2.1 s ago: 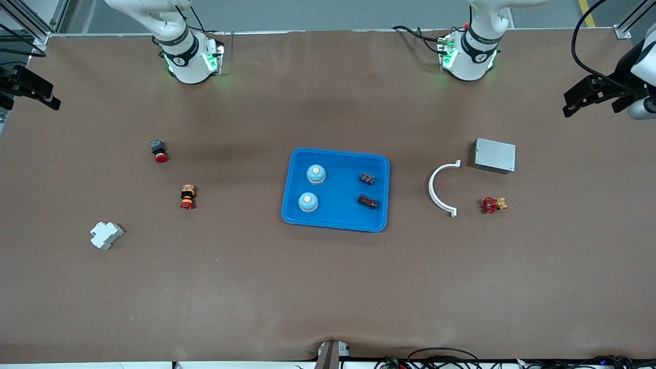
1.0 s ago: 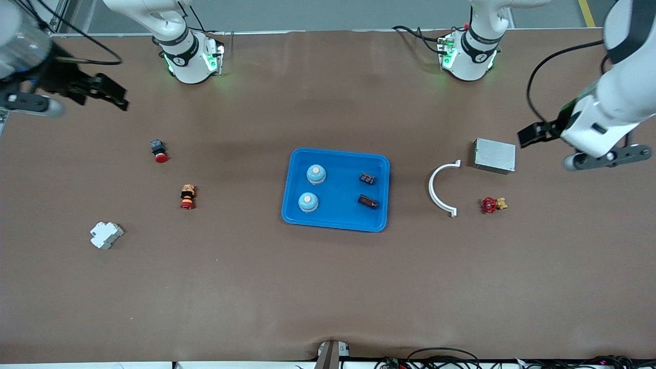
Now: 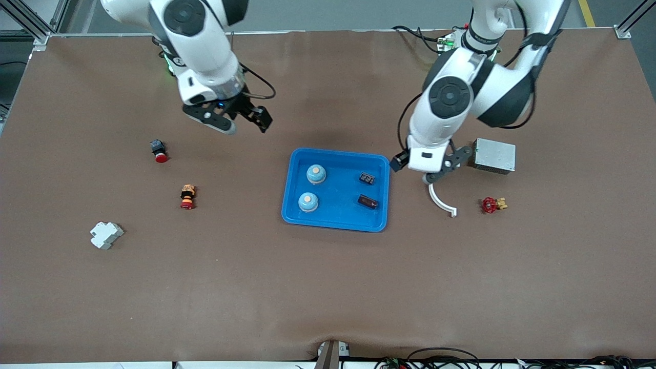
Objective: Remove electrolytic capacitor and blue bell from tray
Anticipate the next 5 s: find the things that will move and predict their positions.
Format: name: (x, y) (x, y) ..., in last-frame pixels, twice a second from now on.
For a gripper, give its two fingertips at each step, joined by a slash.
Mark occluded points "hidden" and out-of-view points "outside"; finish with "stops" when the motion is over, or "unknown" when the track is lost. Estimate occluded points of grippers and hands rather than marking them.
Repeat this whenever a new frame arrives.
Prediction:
blue bell: (316, 174) (316, 174) (316, 174) (316, 174) (316, 174) (316, 174) (316, 174) (316, 174) (316, 174) (301, 175) (253, 179)
black electrolytic capacitor: (367, 178) (367, 178) (367, 178) (367, 178) hidden hidden hidden hidden hidden hidden (472, 195)
robot's left gripper: (400, 167)/(425, 148) (371, 172)/(389, 152) (358, 179)/(369, 162) (360, 181)/(368, 167) (363, 184)/(367, 176) (371, 192)/(376, 184) (418, 194)/(424, 185) (459, 196)/(464, 187) (483, 201)/(488, 192) (473, 200)/(479, 192) (470, 196)/(475, 188)
robot's right gripper: (235, 117)/(263, 129) (271, 128)/(296, 141) (286, 135)/(309, 148) (295, 145)/(317, 159) (300, 156)/(321, 170) (303, 162)/(324, 176) (303, 165)/(324, 179) (304, 166)/(324, 180) (311, 169)/(324, 179) (301, 170)/(315, 180) (242, 170)/(261, 178)

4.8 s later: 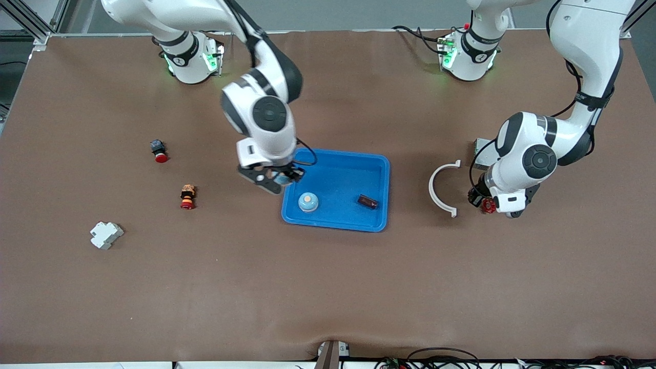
blue bell: (283, 176) (216, 181) (169, 188) (145, 191) (138, 194) (143, 199) (145, 204) (145, 207) stops
robot's left gripper: (472, 197)/(477, 189) (465, 195)/(470, 188) (466, 197)/(470, 189) (463, 201)/(472, 188) (471, 210)/(487, 188) (442, 212)/(458, 190) (405, 216)/(418, 193) (377, 216)/(389, 194) (371, 215)/(380, 193) (368, 217)/(377, 195) (367, 221)/(376, 200)
robot's right gripper: (276, 169)/(292, 178) (205, 174)/(226, 181) (155, 182)/(176, 186) (132, 189)/(152, 191) (125, 189)/(143, 192) (134, 199)/(151, 201) (134, 201)/(151, 203) (135, 204)/(151, 206) (137, 206)/(153, 208) stops

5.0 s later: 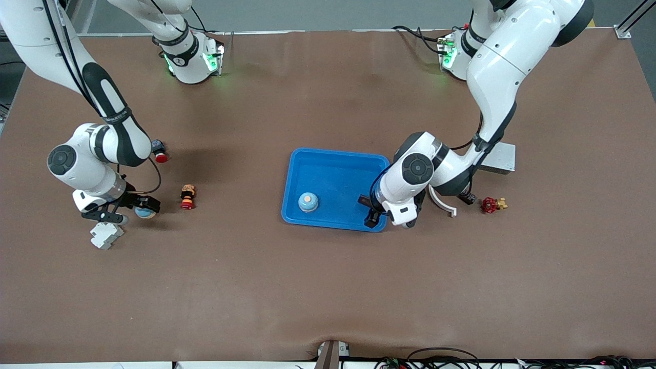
blue bell: (309, 202) (309, 202) (309, 202) (309, 202) (309, 202) (309, 202) (309, 202) (309, 202) (307, 205) (288, 216) (254, 231)
dark brown electrolytic capacitor: (368, 202) (368, 202) (368, 202) (368, 202) (368, 202) (371, 204) (409, 205) (476, 201) (520, 199) (521, 209) (517, 217)
robot's left gripper: (367, 221)/(376, 199) (367, 222)/(375, 200) (366, 220)/(373, 199) (367, 214)/(374, 194) (366, 207)/(372, 191) (369, 211)/(373, 203) (409, 213)/(414, 204) (478, 205)/(485, 197) (520, 200)/(528, 193) (520, 208)/(529, 203) (517, 220)/(526, 217)
robot's right gripper: (132, 206)/(156, 210) (135, 196)/(163, 203) (186, 187)/(212, 199) (256, 179)/(280, 194) (288, 188)/(310, 204) (299, 190)/(320, 205) (298, 191)/(319, 205) (301, 193)/(317, 205) (303, 196)/(316, 207) (296, 201)/(310, 211) (247, 225)/(264, 234)

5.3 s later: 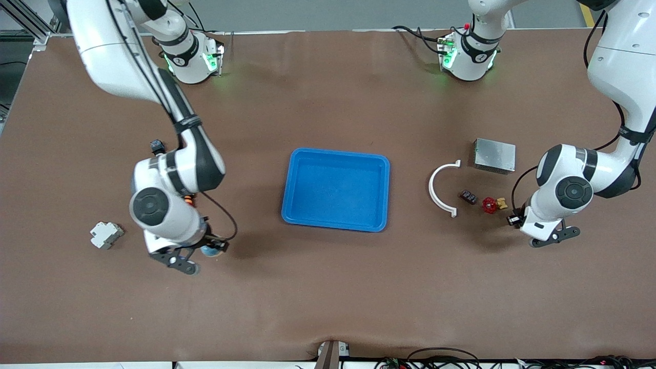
blue bell: (211, 247) (156, 253) (137, 250) (137, 247) (136, 245) stops
robot's left gripper: (517, 221)/(526, 218) (515, 227)/(538, 220) (515, 223)/(544, 210) (530, 202)/(562, 186) (547, 181)/(582, 164) (565, 150)/(609, 141) (570, 134)/(613, 126) (579, 129)/(622, 122) (582, 132)/(626, 124) (568, 135)/(612, 130) (562, 140)/(606, 136)
robot's right gripper: (203, 240)/(221, 247) (148, 248)/(166, 253) (129, 246)/(146, 249) (126, 245)/(143, 247) (126, 242)/(143, 244) (128, 240)/(144, 242) stops

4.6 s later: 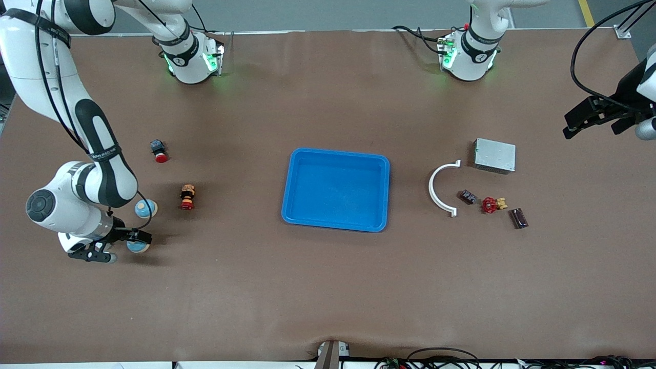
robot's right gripper: (124, 238)/(148, 241) (123, 240)/(148, 243) (111, 237)/(141, 237) (88, 206)/(122, 206) (76, 185)/(112, 185) (87, 178)/(124, 177) (80, 173)/(118, 172) (54, 159)/(94, 159) (42, 155)/(82, 157) (32, 147)/(74, 149) (36, 138)/(78, 140)

